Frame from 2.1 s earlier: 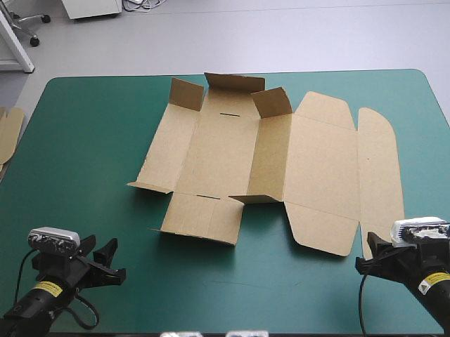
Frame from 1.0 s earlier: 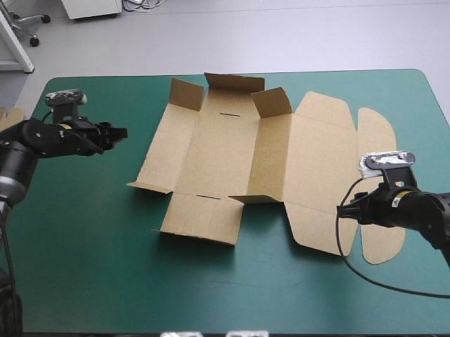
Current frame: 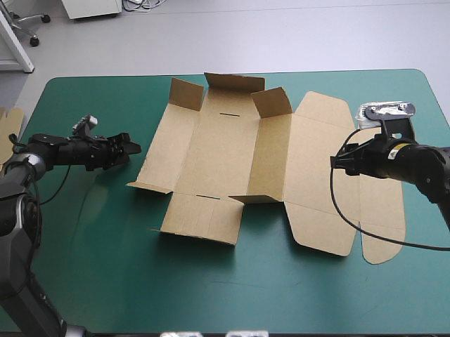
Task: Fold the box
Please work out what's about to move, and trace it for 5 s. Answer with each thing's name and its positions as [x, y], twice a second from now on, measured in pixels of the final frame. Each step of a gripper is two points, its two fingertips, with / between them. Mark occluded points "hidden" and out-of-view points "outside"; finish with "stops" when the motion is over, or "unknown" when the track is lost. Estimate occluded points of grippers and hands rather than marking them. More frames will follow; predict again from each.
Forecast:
brown cardboard box: [273, 164] [274, 164] [276, 164] [280, 164] [263, 180] [257, 208] [236, 201] [224, 194] [226, 197] [232, 206] [231, 218]
left gripper: [140, 148]/[131, 159] [159, 142]/[152, 150] [173, 138]/[167, 144] [176, 137]/[173, 141] [173, 129]/[170, 132] [188, 135]/[184, 135] [202, 126]/[200, 122] [209, 123]/[208, 118] [212, 127]/[211, 122] [217, 138]/[215, 133] [218, 150]/[217, 145]
right gripper: [345, 150]/[347, 146] [345, 153]/[347, 149] [344, 155]/[346, 150] [344, 155]/[346, 151] [344, 154]/[346, 150] [371, 153]/[373, 149] [385, 146]/[388, 142] [388, 142]/[390, 138] stops

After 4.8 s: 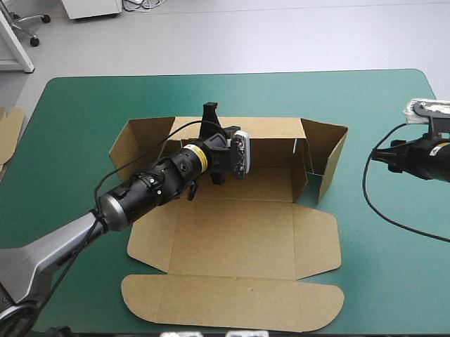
left gripper: [218, 150]/[217, 145] [220, 149]/[219, 144] [228, 145]/[228, 139] [232, 144]/[231, 137] stops
right gripper: [390, 145]/[392, 142] [385, 134]/[387, 131] [377, 109]/[379, 105] [368, 84]/[371, 81] [343, 103]/[345, 100] [326, 113]/[327, 109] [322, 123]/[324, 120] [313, 147]/[314, 143] [303, 156]/[304, 151] [293, 166]/[293, 162] [288, 167]/[289, 163]

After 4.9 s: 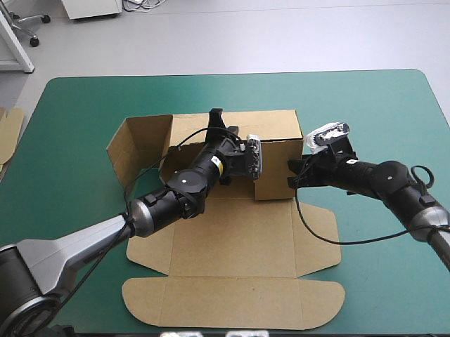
right gripper: [288, 166]/[288, 161] [290, 176]/[290, 172] [301, 180]/[302, 176] [335, 139]/[337, 135] [352, 103]/[353, 99] [333, 113]/[334, 109] [318, 124]/[320, 120] [312, 145]/[313, 142] [310, 152]/[311, 148] [299, 167]/[299, 162] [291, 168]/[291, 164]

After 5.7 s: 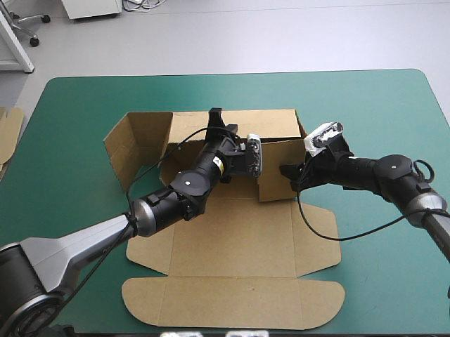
brown cardboard box: [225, 215] [226, 214] [226, 213] [227, 212] [227, 212] [228, 212] [229, 212] [235, 215] [238, 218] stops
left gripper: [233, 141]/[232, 134] [233, 140]/[233, 133] [233, 139]/[233, 132] [233, 138]/[233, 131] [233, 136]/[233, 129] [233, 135]/[233, 128] [234, 134]/[233, 127] [242, 147]/[239, 126] [231, 141]/[227, 107] [184, 115]/[184, 82] [37, 94]/[61, 108]
right gripper: [281, 171]/[280, 166] [280, 166]/[280, 161] [279, 165]/[278, 161] [278, 154]/[278, 150] [277, 147]/[280, 143] [276, 146]/[288, 140] [282, 148]/[293, 141] [286, 147]/[292, 143] stops

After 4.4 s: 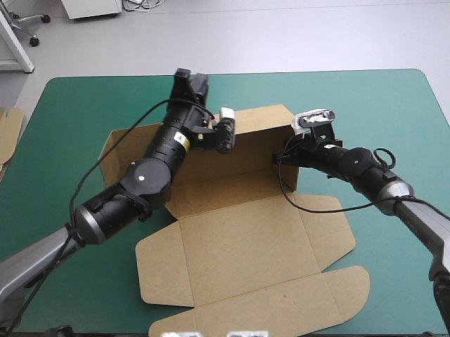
brown cardboard box: [237, 218] [237, 219] [239, 216] [252, 211] [260, 202] [264, 208] stops
left gripper: [206, 119]/[202, 79] [35, 88]/[61, 104] [54, 137]/[58, 139] [64, 142]/[68, 144] [65, 142]/[68, 144] [66, 144]/[69, 146] [66, 145]/[70, 147] stops
right gripper: [285, 147]/[290, 143] [285, 147]/[289, 143] [295, 146]/[300, 142] [307, 129]/[312, 126] [316, 115]/[321, 112] [313, 121]/[319, 119] [307, 120]/[315, 118] [300, 118]/[311, 116] [313, 126]/[324, 124] [308, 136]/[318, 135] [294, 142]/[309, 140]

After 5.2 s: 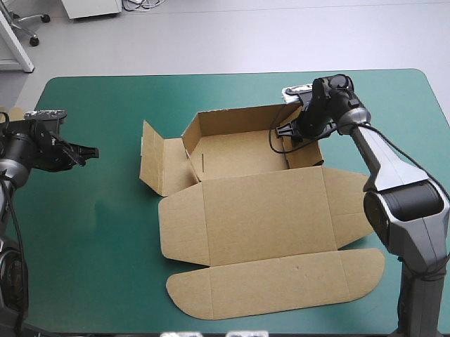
brown cardboard box: [264, 209] [267, 187] [271, 166] [269, 155] [263, 154] [264, 155] [270, 156] [276, 158] [275, 160] [269, 164] [261, 168]
left gripper: [69, 147]/[72, 149] [75, 146]/[79, 148] [82, 146]/[85, 148] [113, 142]/[115, 144] [140, 132]/[141, 135] [154, 118]/[155, 121] [168, 102]/[168, 105] [188, 87]/[188, 91] [201, 86]/[201, 90] [202, 94]/[202, 98] [200, 105]/[200, 110]
right gripper: [293, 144]/[311, 141] [309, 124]/[322, 122] [326, 103]/[333, 102] [334, 90]/[340, 89] [332, 88]/[338, 86] [331, 88]/[336, 87] [332, 88]/[338, 86] [333, 88]/[338, 86] [330, 90]/[335, 89] [322, 95]/[327, 93] [312, 101]/[317, 99]

